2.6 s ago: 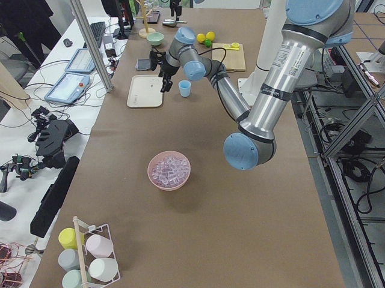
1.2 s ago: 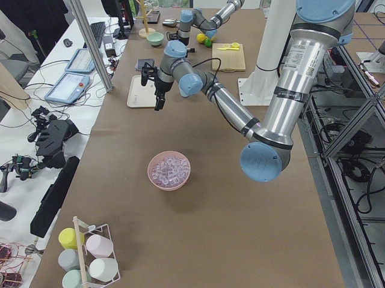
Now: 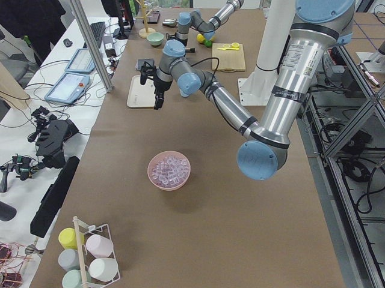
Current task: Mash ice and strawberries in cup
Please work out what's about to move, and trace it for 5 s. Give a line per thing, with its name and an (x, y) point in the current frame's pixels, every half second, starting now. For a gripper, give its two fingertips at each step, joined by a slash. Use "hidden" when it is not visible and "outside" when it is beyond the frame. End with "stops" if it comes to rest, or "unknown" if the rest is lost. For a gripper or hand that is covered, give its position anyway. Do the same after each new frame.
robot's left gripper: (156, 109)/(156, 95) (155, 108)/(156, 94) (155, 109)/(155, 95) (155, 111)/(155, 97) (155, 112)/(155, 98) (154, 113)/(154, 99) (154, 113)/(154, 99) (152, 111)/(152, 97) (149, 113)/(151, 100) (147, 113)/(149, 100) (145, 113)/(148, 100)
robot's right gripper: (182, 61)/(181, 58) (175, 57)/(174, 54) (169, 59)/(168, 57) (177, 73)/(176, 71) (182, 79)/(181, 77) (184, 81)/(182, 78) (184, 79)/(182, 73) (170, 54)/(171, 48) (172, 43)/(173, 37) (172, 49)/(173, 43) (172, 53)/(174, 46)

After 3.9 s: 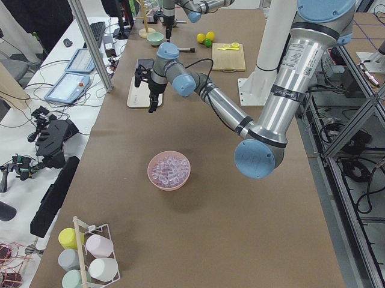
steel muddler with black tip: (182, 50) (182, 50) (182, 50) (182, 50) (181, 49) (181, 48) (180, 47) (171, 39) (166, 39) (169, 48) (173, 58)
robot's left gripper: (150, 112)/(151, 99) (148, 114)/(150, 101) (145, 113)/(148, 100) (144, 113)/(148, 100) (144, 113)/(147, 100) (144, 112)/(147, 100) (144, 112)/(147, 100) (138, 114)/(141, 101) (131, 142)/(130, 127) (140, 175)/(134, 159) (148, 194)/(139, 178)
robot's right gripper: (170, 43)/(172, 37) (172, 48)/(174, 41) (172, 52)/(173, 45) (174, 54)/(175, 48) (174, 53)/(175, 47) (174, 53)/(175, 50) (170, 48)/(171, 46) (162, 39)/(162, 38) (156, 38)/(156, 37) (156, 47)/(155, 45) (156, 51)/(155, 50)

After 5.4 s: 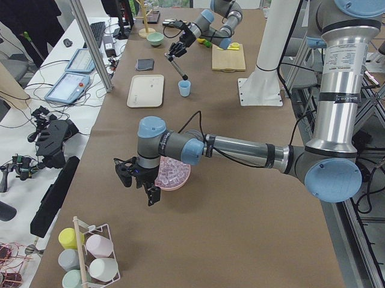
steel muddler with black tip: (176, 67) (176, 63) (176, 61) (181, 64) (182, 65) (182, 66) (182, 68) (182, 70) stops
robot's right gripper: (168, 60)/(166, 59) (169, 55)/(167, 54) (171, 53)/(170, 51) (178, 57)/(176, 55) (178, 57)/(176, 55) (178, 58)/(176, 56) (177, 61)/(176, 59) (177, 63)/(175, 60) (177, 63)/(175, 61) (176, 68)/(175, 65) (177, 68)/(176, 66)

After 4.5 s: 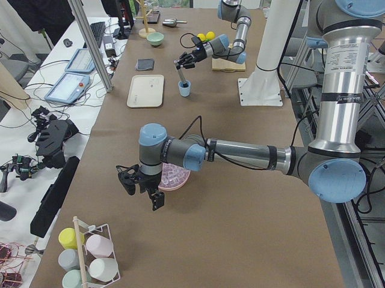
steel muddler with black tip: (181, 74) (181, 72) (180, 70) (180, 69) (180, 71) (180, 74) (180, 75) (179, 71) (175, 61) (168, 48) (161, 35)
robot's left gripper: (155, 209)/(144, 193) (156, 209)/(144, 193) (156, 208)/(145, 192) (156, 208)/(145, 192) (156, 208)/(145, 192) (156, 208)/(145, 192) (156, 208)/(145, 192) (156, 208)/(145, 192) (156, 207)/(145, 191) (154, 197)/(144, 180) (147, 177)/(140, 159)
robot's right gripper: (177, 68)/(175, 66) (177, 68)/(176, 66) (176, 61)/(174, 59) (175, 61)/(173, 59) (175, 65)/(173, 63) (175, 66)/(173, 64) (175, 67)/(174, 65) (176, 67)/(174, 65) (170, 52)/(169, 49) (161, 38)/(160, 36) (149, 30)/(148, 27)

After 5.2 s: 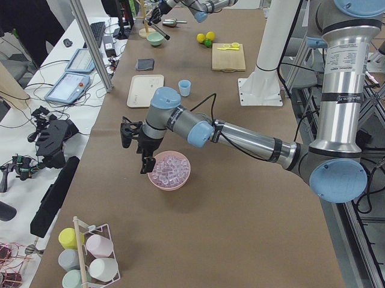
steel muddler with black tip: (158, 29) (166, 34) (174, 38) (179, 41) (180, 42) (180, 44) (180, 46) stops
robot's left gripper: (143, 173)/(139, 155) (140, 173)/(141, 154) (138, 175)/(140, 157) (135, 180)/(138, 161) (134, 179)/(137, 160) (133, 178)/(137, 160) (133, 179)/(137, 161) (132, 177)/(136, 159) (132, 172)/(138, 154) (135, 170)/(142, 152) (136, 172)/(144, 154)
robot's right gripper: (149, 25)/(149, 23) (162, 28)/(162, 26) (170, 40)/(170, 38) (172, 43)/(172, 41) (174, 45)/(174, 43) (173, 47)/(173, 45) (172, 48)/(172, 46) (168, 44)/(169, 38) (170, 20)/(171, 15) outside outside

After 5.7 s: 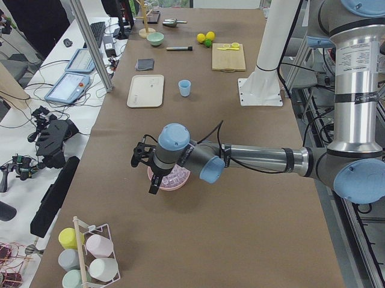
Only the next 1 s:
robot's left gripper: (152, 190)/(159, 170) (159, 202)/(165, 180) (158, 206)/(164, 184)

